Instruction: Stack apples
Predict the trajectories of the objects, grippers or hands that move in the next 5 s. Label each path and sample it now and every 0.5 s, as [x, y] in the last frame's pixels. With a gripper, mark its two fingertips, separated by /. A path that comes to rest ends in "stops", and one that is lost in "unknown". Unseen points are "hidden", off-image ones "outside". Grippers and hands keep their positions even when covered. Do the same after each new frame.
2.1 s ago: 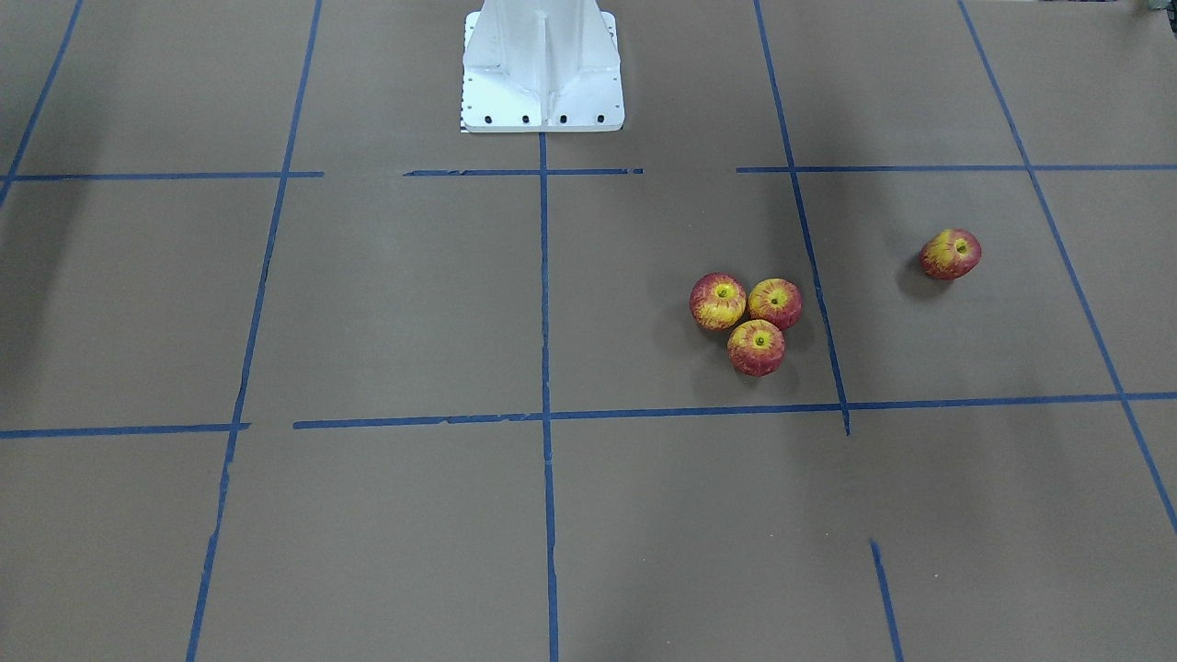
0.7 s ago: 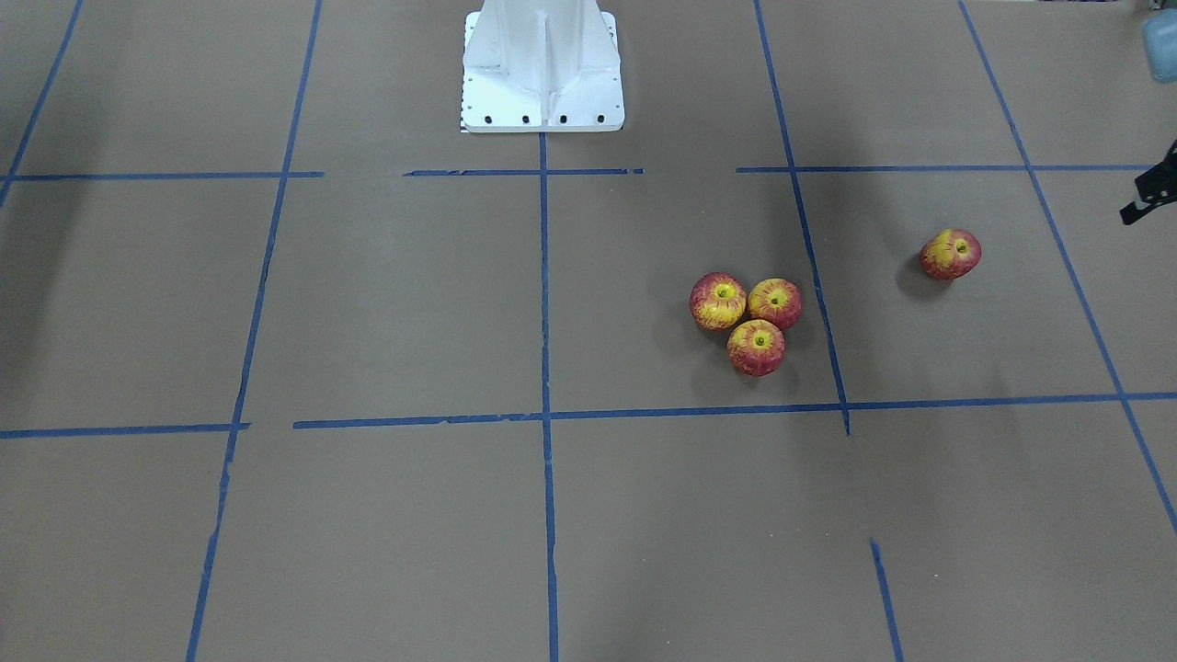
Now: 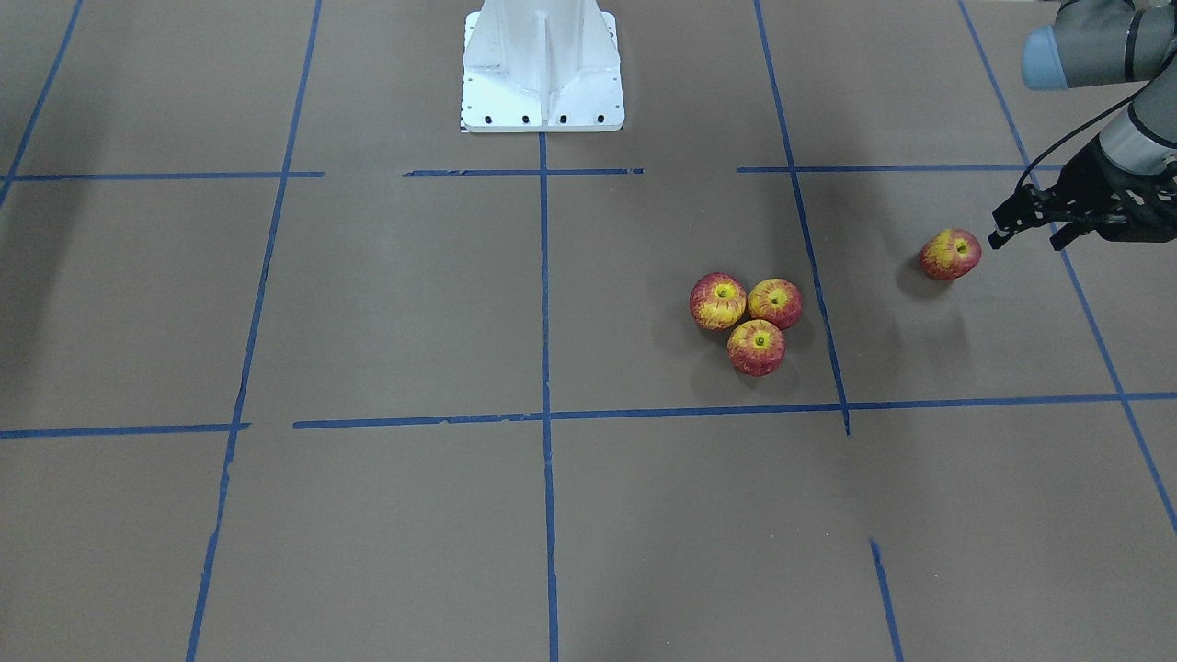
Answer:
red-yellow apple: [951, 254] [951, 254] [951, 254] [948, 253] [934, 249] [908, 251] [847, 265] [786, 280] [757, 288] stops
robot's left gripper: [1051, 246]/[994, 244] [1015, 252]/[959, 252] [985, 252]/[931, 254] [977, 260]/[923, 262] [969, 261]/[925, 262] [916, 260]/[869, 265] [822, 274]/[774, 282] [777, 281]/[729, 288] [775, 289]/[727, 297] [785, 298]/[736, 306] [785, 300]/[737, 308]

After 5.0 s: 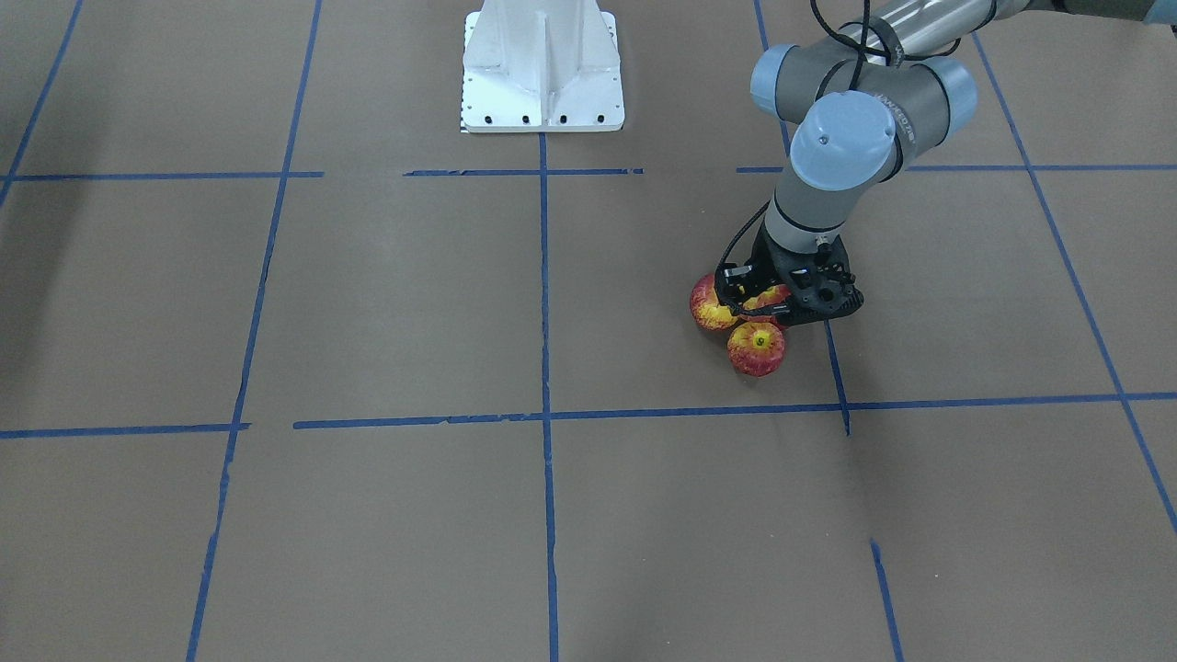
robot's left gripper: [785, 300]/[737, 308] [785, 302]/[735, 310] [794, 299]/[731, 308] [852, 274]/[785, 285] [991, 233]/[917, 234] outside/[1130, 193] outside outside stops

